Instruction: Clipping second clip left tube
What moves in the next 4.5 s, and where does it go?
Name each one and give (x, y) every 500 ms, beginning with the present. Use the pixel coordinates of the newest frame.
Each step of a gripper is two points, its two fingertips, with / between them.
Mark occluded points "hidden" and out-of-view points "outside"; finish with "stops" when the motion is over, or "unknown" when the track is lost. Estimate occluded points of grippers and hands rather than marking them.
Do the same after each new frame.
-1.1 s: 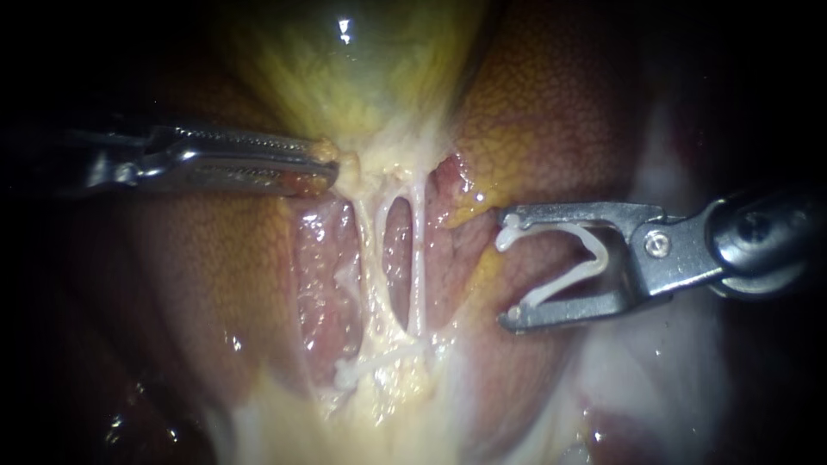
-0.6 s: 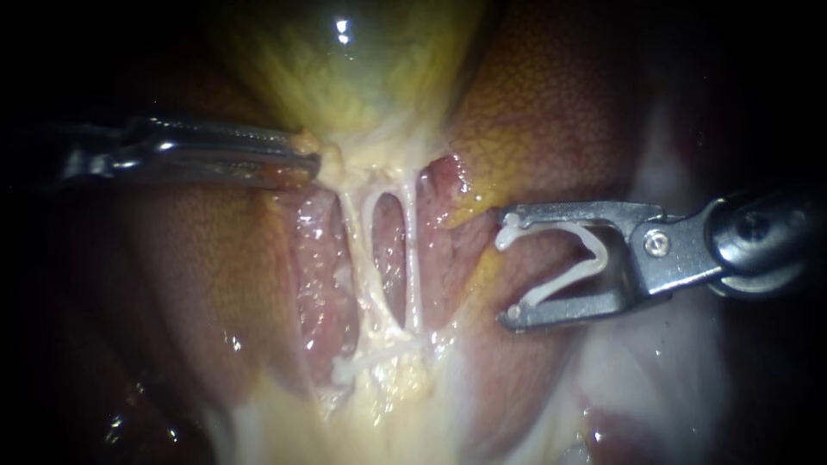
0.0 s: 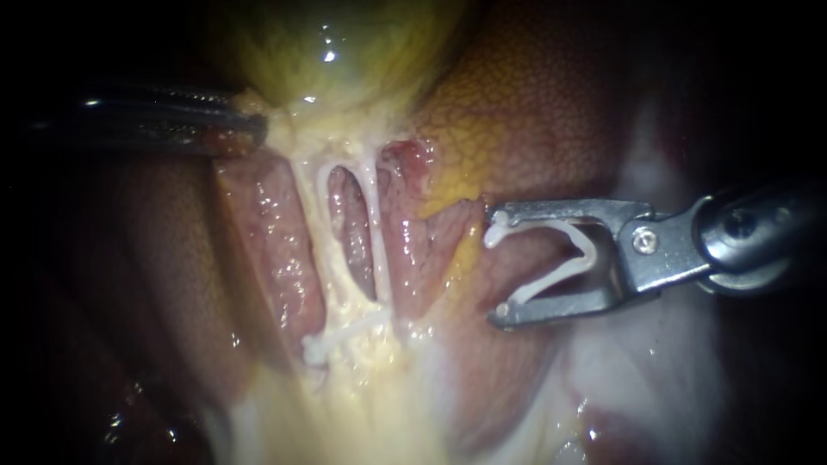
white surgical clip: (543, 265) (499, 267) (451, 282) (419, 284) (408, 283) (385, 301) (361, 320) (343, 340) stops
right gripper: (487, 213)/(490, 319) (430, 227)/(447, 333) (393, 251)/(413, 351) (367, 253)/(384, 346) (360, 254)/(373, 340) (338, 274)/(355, 361) (312, 295)/(335, 384) (288, 317)/(320, 408) (281, 336)/(305, 399) (275, 350)/(287, 377)

